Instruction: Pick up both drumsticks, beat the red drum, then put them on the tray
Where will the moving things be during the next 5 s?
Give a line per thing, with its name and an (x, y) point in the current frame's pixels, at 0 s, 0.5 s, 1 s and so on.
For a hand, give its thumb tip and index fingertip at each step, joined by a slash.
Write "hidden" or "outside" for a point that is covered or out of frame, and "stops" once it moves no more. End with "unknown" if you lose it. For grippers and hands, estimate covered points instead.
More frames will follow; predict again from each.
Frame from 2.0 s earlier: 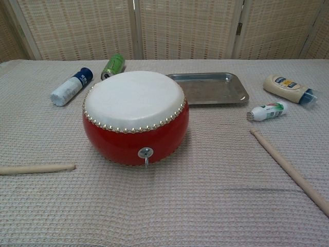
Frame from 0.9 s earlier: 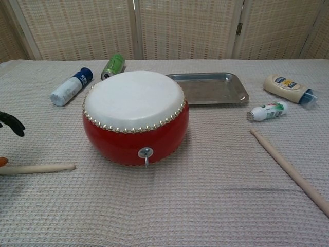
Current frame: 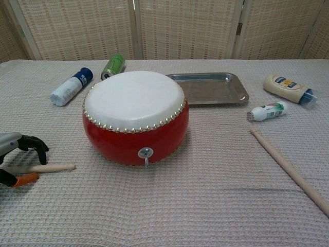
wooden drumstick: (22, 170) (21, 170) (21, 144) (5, 130) (2, 144) (2, 153) (2, 152) (2, 151) (2, 150) (1, 150) (1, 139)
left robot hand: (38, 176)/(44, 164) (39, 175)/(41, 166) (35, 150)/(35, 142) outside outside outside (9, 110)/(2, 102) (22, 129)/(11, 120) (30, 142)/(19, 132) (34, 149)/(22, 141) (23, 146)/(15, 142)

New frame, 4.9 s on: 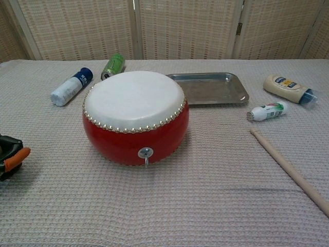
wooden drumstick: (1, 149) (3, 108) (3, 113) (3, 118) (3, 121) (3, 122) (2, 123) (1, 123) hidden hidden hidden
wooden drumstick: (291, 171) (291, 171) (291, 171) (291, 171) (280, 171) (270, 175) (270, 176) (269, 176) (262, 152) (257, 118) (266, 107)
left robot hand: (29, 150)/(20, 147) (7, 132)/(0, 125) outside outside outside outside outside outside outside outside outside
right robot hand: outside outside (303, 138)/(305, 127) (276, 146)/(282, 137) (246, 160)/(253, 149) (225, 177)/(230, 163) (235, 176)/(233, 160) (238, 179)/(236, 166) (238, 155)/(238, 145) (244, 107)/(245, 97) (263, 91)/(255, 85)

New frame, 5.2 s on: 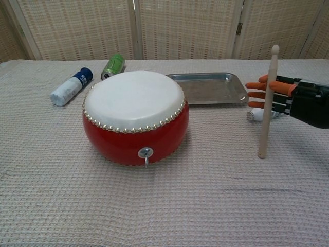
wooden drumstick: hidden hidden hidden hidden hidden hidden hidden (4, 124) (18, 103) (48, 69) (71, 70)
wooden drumstick: (269, 103) (276, 103) (281, 104) (283, 104) (287, 105) (287, 106) (280, 108) (275, 106) (255, 90) (211, 66) (194, 51)
left robot hand: outside outside outside outside outside outside outside outside outside (56, 69)/(52, 61) (68, 76)/(64, 69)
right robot hand: (270, 85)/(260, 80) (280, 81)/(259, 82) (280, 96)/(272, 105) (271, 111)/(277, 121) (262, 122)/(277, 135) (258, 124)/(278, 140) (257, 120)/(287, 131) (258, 117)/(287, 116) (248, 101)/(271, 94) (211, 76)/(225, 68) (194, 61)/(206, 54)

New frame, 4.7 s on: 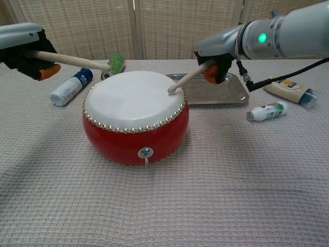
wooden drumstick: (59, 58) (80, 79) (71, 69) (75, 72) (79, 83) (71, 63) (78, 77) (77, 67) (75, 65) (80, 77) (67, 66)
wooden drumstick: (203, 68) (188, 40) (192, 66) (190, 58) (184, 49) (188, 69) (187, 47) (188, 63) (192, 66) (189, 53) (188, 55)
left robot hand: (59, 66)/(54, 58) (74, 82)/(71, 77) (67, 75)/(64, 69) (69, 77)/(66, 71) (72, 89)/(69, 82) (66, 70)/(61, 63) (71, 83)/(68, 75) (71, 73)/(68, 65) (70, 71)/(67, 63) (72, 82)/(69, 75) (61, 73)/(57, 65)
right robot hand: (205, 75)/(215, 69) (187, 52)/(199, 44) (194, 75)/(205, 69) (191, 67)/(202, 60) (184, 61)/(196, 53) (192, 80)/(201, 73) (188, 59)/(199, 52) (189, 71)/(200, 65) (194, 74)/(205, 68) (189, 63)/(201, 56) (187, 66)/(199, 59)

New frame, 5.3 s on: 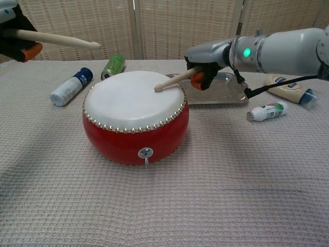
wooden drumstick: (42, 38) (26, 46) (17, 55) (14, 58) (15, 58) (28, 55) (61, 59) (89, 53) (110, 54) (119, 53) (124, 50)
wooden drumstick: (189, 74) (206, 58) (217, 65) (212, 82) (214, 92) (212, 88) (213, 91) (216, 96) stops
left robot hand: (41, 46)/(35, 38) (25, 55)/(18, 45) (12, 63)/(5, 54) (7, 65)/(1, 56) (9, 65)/(3, 56) (25, 62)/(20, 53) (56, 63)/(53, 55) (79, 58)/(76, 49) (96, 59)/(93, 49) (103, 57)/(100, 48) (106, 56)/(103, 48)
right robot hand: (192, 82)/(202, 76) (205, 68)/(214, 62) (215, 76)/(221, 70) (204, 96)/(203, 84) (203, 96)/(195, 76) (201, 81)/(188, 57) (197, 71)/(173, 35) (190, 68)/(161, 25) (153, 74)/(131, 36) (136, 80)/(122, 54) (129, 78)/(125, 60)

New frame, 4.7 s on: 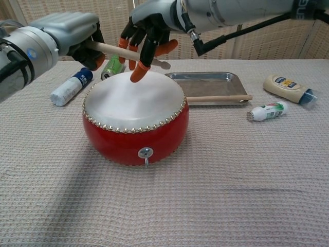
wooden drumstick: (120, 52) (127, 49) (131, 44) (131, 40) (132, 40) (140, 34) (191, 31) (222, 42) (223, 64) (219, 82) (214, 85)
left robot hand: (104, 56)/(101, 46) (107, 56)/(104, 49) (111, 57)/(106, 51) (113, 62)/(114, 45) (113, 71)/(125, 24) (99, 69)/(109, 16) (69, 63)/(76, 9) (49, 64)/(53, 11) (39, 68)/(43, 16) (34, 71)/(38, 19) (31, 70)/(35, 18)
right robot hand: (132, 81)/(122, 62) (127, 76)/(126, 59) (123, 73)/(129, 55) (122, 71)/(130, 53) (123, 69)/(131, 53) (141, 64)/(148, 48) (187, 59)/(196, 45) (219, 65)/(226, 53) (227, 82)/(230, 70) (226, 91)/(225, 81) (227, 90)/(216, 74)

